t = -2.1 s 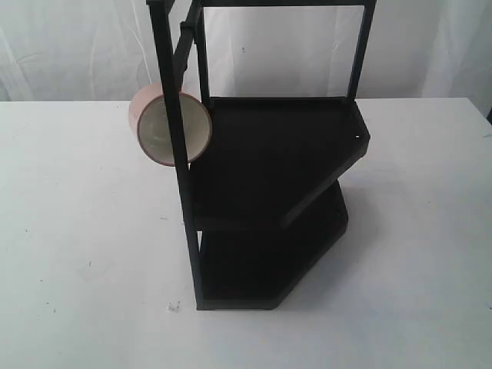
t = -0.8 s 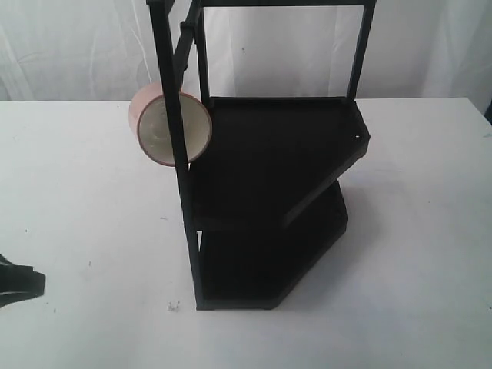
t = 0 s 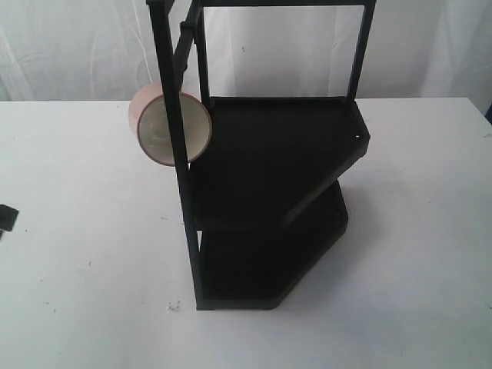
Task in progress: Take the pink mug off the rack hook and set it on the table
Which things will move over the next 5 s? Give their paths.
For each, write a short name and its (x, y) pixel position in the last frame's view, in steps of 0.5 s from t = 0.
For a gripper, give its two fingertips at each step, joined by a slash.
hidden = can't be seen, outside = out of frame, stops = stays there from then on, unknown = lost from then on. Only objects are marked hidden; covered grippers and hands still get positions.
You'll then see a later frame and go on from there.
pink mug: (170, 124) (170, 124) (170, 124) (170, 124) (170, 124) (170, 124) (169, 123) (166, 120) (161, 115) stops
robot's left gripper: outside outside (63, 222)/(66, 222) (126, 246)/(127, 248) (104, 157)/(110, 161) (84, 122)/(135, 141) (83, 115)/(138, 133) (94, 113)/(150, 133) (80, 107)/(137, 125) (111, 107)/(135, 115) (121, 111)/(129, 114)

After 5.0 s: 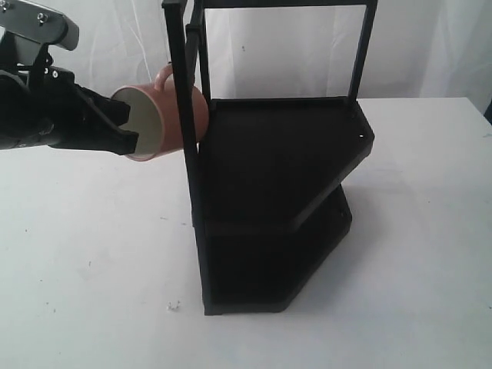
pink mug: (161, 118) (158, 114) (156, 109) (139, 100) (119, 90) (99, 80) (77, 45) (112, 58) (95, 110) (61, 148) (59, 89)
robot's left gripper: (121, 111)/(129, 114) (122, 112)/(130, 114) (115, 103)/(123, 105) (76, 59)/(86, 63) (34, 84)/(44, 88) (49, 62)/(59, 66) outside/(6, 25) (47, 17)/(57, 22) (53, 112)/(62, 115) (2, 139)/(11, 143) outside

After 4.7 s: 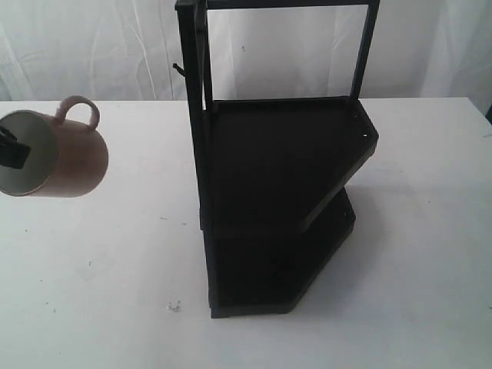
pink mug: (51, 152) (65, 48) (104, 122) (139, 186) (154, 204) (159, 217) (155, 238) (157, 239) (150, 236) (145, 234) (145, 232)
robot's left gripper: outside/(5, 139) (4, 34)/(15, 35) (102, 132)/(111, 135) (111, 162)/(118, 166) (125, 184)/(132, 188) (134, 195)/(141, 199) (129, 214)/(135, 218) (131, 216)/(138, 219) (122, 209)/(128, 213) (121, 207)/(127, 212) (116, 199)/(136, 213)

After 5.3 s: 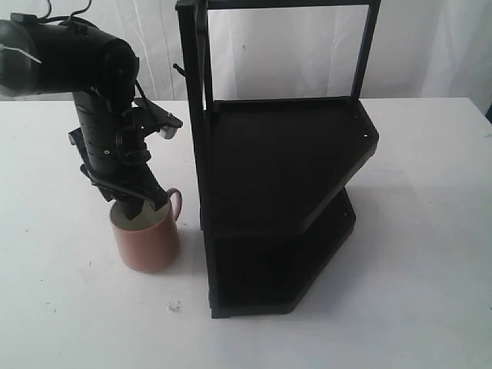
robot's left gripper: (112, 196)/(139, 216) (112, 128)/(145, 146) (57, 101)/(60, 102) outside outside outside outside outside outside outside outside

